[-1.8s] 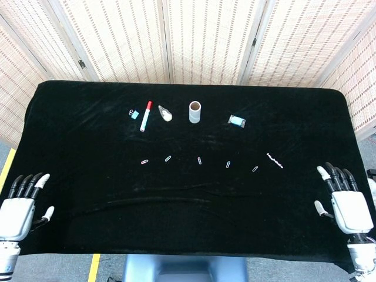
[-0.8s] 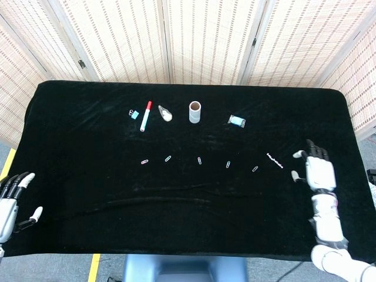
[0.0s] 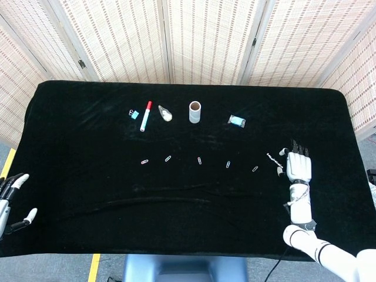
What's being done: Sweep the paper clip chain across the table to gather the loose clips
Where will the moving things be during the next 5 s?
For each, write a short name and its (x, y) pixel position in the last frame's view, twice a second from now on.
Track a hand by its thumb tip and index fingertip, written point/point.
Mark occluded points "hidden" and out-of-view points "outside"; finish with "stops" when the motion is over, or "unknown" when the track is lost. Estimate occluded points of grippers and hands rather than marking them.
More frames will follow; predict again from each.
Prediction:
left robot hand: (35, 210)/(27, 176) (35, 208)/(26, 175) (34, 208)/(25, 174) (34, 207)/(26, 174) (35, 206)/(27, 173) (34, 206)/(26, 172) (33, 204)/(27, 172) (29, 201)/(28, 172) stops
right robot hand: (278, 168)/(281, 154) (282, 163)/(285, 149) (280, 162)/(281, 149) (281, 163)/(281, 152) (283, 162)/(282, 154) (280, 162)/(279, 154) (280, 162)/(279, 156) (280, 162)/(279, 158) (281, 160)/(281, 156) (282, 159)/(282, 155) (279, 161)/(279, 157)

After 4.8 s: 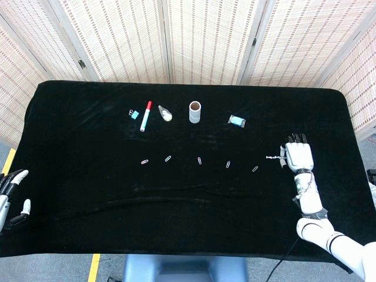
beaded magnetic chain: (276, 157) (270, 162) (266, 169) (260, 165) (247, 164) (239, 163) (237, 163) (229, 160) (218, 159) (212, 162) (211, 163)
dark paper clip: (255, 169) (255, 169) (255, 169) (251, 166) (238, 165) (231, 164) (228, 164) (220, 161) (210, 160) (203, 163) (203, 163)
blue paper clip: (228, 164) (228, 164) (228, 164) (228, 164) (228, 164) (227, 165) (225, 164) (218, 161) (208, 159) (201, 162) (200, 162)
left robot hand: (28, 200)/(26, 172) (28, 200)/(26, 172) (27, 202)/(26, 172) (26, 200)/(24, 172) (23, 201)/(21, 172) (21, 200)/(18, 172) (20, 200)/(17, 172) (19, 200)/(16, 171) (15, 200)/(11, 171) (10, 202)/(5, 173) (9, 202)/(4, 173)
right robot hand: (282, 159)/(282, 156) (276, 163)/(276, 160) (272, 170)/(272, 167) (265, 166)/(265, 163) (252, 165)/(252, 161) (245, 165)/(245, 161) (241, 164)/(241, 160) (234, 161)/(234, 158) (223, 161)/(223, 157) (216, 163)/(216, 159) (216, 164)/(216, 160)

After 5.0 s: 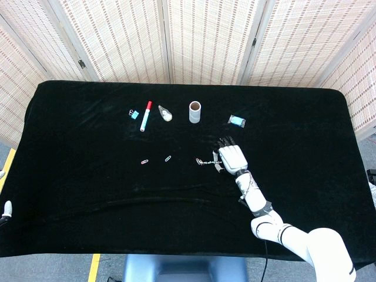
beaded magnetic chain: (211, 163) (209, 163) (197, 173) (186, 185) stops
dark paper clip: (203, 163) (200, 163) (188, 174) (177, 186) (175, 189) stops
blue paper clip: (200, 162) (199, 163) (187, 173) (175, 185) (173, 189) stops
pink paper clip: (198, 161) (196, 164) (184, 174) (175, 184) (172, 187) stops
left robot hand: (9, 202)/(4, 173) (11, 202)/(6, 172) (8, 203)/(2, 173) (5, 204)/(0, 175) (4, 204)/(0, 175) (4, 204)/(0, 175) (14, 202)/(10, 173) (42, 199)/(42, 174) (89, 201)/(90, 183) (122, 197)/(121, 184) (142, 192)/(142, 180)
right robot hand: (216, 164)/(216, 160) (214, 164)/(214, 160) (201, 175)/(201, 171) (190, 186)/(190, 182) (189, 189)/(187, 184) (193, 187)/(184, 173) (234, 182)/(225, 158) (290, 185)/(288, 155) (304, 189)/(305, 158) (313, 188)/(317, 157) (321, 185)/(327, 153)

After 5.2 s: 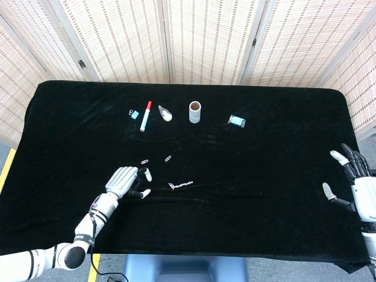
left robot hand: (149, 190)/(150, 179) (164, 189)/(166, 179) (171, 189)/(172, 179) (175, 190)/(176, 180) (179, 192)/(181, 182) (182, 191)/(183, 182) (182, 190)/(183, 181) (182, 189)/(182, 183) (180, 187)/(180, 183) stops
right robot hand: (325, 184)/(332, 152) (334, 184)/(344, 153) (344, 189)/(356, 157) (347, 190)/(359, 158) (352, 192)/(364, 161) (356, 193)/(370, 161) (356, 193)/(370, 161) (355, 192)/(369, 161) (355, 192)/(368, 160) stops

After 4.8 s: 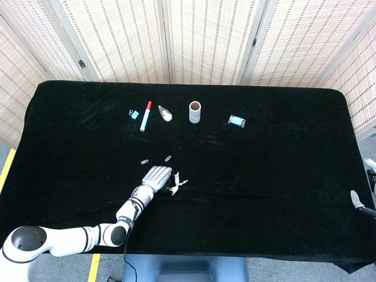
beaded magnetic chain: (179, 185) (179, 185) (176, 183) (170, 172) (159, 159) (150, 156) (148, 158) (153, 158) (167, 158) stops
dark paper clip: (170, 189) (170, 189) (168, 187) (161, 178) (151, 166) (143, 163) (141, 164) (146, 164) (160, 164) stops
blue paper clip: (169, 189) (169, 189) (167, 187) (160, 178) (149, 166) (141, 163) (139, 164) (144, 164) (158, 164) stops
pink paper clip: (167, 189) (167, 189) (166, 187) (159, 178) (148, 166) (140, 163) (138, 164) (143, 164) (157, 164) stops
red paper clip: (145, 162) (145, 162) (145, 162) (145, 162) hidden (145, 162) (144, 162) (148, 162) (163, 162) stops
left robot hand: (177, 187)/(177, 183) (177, 187)/(177, 183) (175, 185)/(175, 181) (169, 175)/(168, 171) (158, 162)/(157, 158) (149, 159)/(148, 155) (147, 160)/(146, 157) (151, 160)/(151, 157) (166, 160)/(165, 156) stops
right robot hand: (352, 192)/(365, 160) (354, 192)/(367, 160) (354, 192)/(367, 160) (353, 192)/(366, 160) (351, 192)/(363, 160) (349, 190)/(360, 159) (348, 190)/(359, 159) (347, 190)/(358, 159) (345, 192)/(356, 160) (352, 191)/(364, 160) (352, 190)/(364, 160)

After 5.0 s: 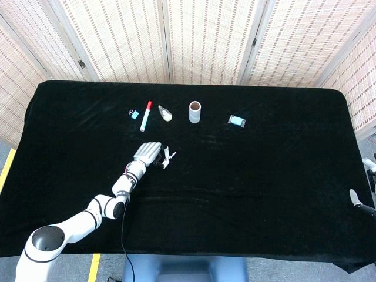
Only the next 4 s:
beaded magnetic chain: (169, 159) (163, 155) (153, 153) (131, 156) (112, 165) (108, 166) stops
dark paper clip: (162, 164) (156, 162) (146, 160) (124, 164) (106, 172) (103, 174) stops
blue paper clip: (160, 164) (154, 162) (144, 160) (122, 164) (103, 174) (101, 175) stops
pink paper clip: (159, 164) (153, 161) (143, 160) (121, 164) (102, 174) (99, 175) stops
green paper clip: (167, 160) (161, 157) (150, 156) (128, 159) (109, 168) stops
red paper clip: (164, 163) (159, 160) (148, 158) (126, 161) (108, 171) stops
left robot hand: (168, 160)/(167, 157) (162, 157)/(162, 154) (152, 156)/(151, 152) (130, 160)/(129, 155) (111, 168)/(109, 164) (108, 170)/(106, 166) (107, 175)/(104, 153) (96, 184)/(91, 148) (63, 213)/(52, 174)
right robot hand: (352, 190)/(364, 160) (348, 191)/(359, 160) (342, 191)/(351, 160) (329, 193)/(334, 161) (320, 195)/(323, 163) (321, 195)/(324, 163) (321, 195)/(325, 163) (322, 196)/(326, 164) (322, 198)/(325, 167)

